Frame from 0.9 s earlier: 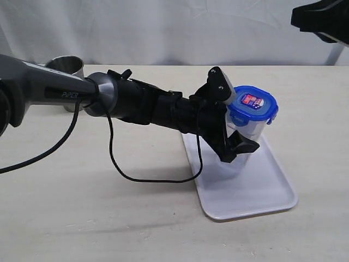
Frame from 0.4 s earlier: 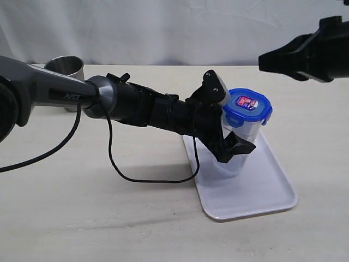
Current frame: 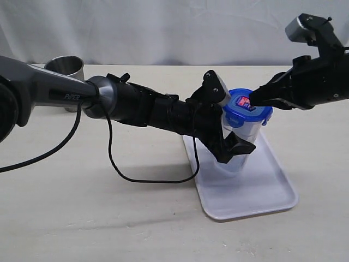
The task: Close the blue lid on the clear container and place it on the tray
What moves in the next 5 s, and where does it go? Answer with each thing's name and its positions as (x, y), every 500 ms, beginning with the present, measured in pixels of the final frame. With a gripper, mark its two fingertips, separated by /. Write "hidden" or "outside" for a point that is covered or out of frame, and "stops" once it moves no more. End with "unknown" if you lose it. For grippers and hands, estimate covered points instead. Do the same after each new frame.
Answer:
left gripper: (255, 147)/(247, 120) (254, 158)/(245, 125) (218, 154)/(208, 115) outside outside outside outside outside outside outside outside

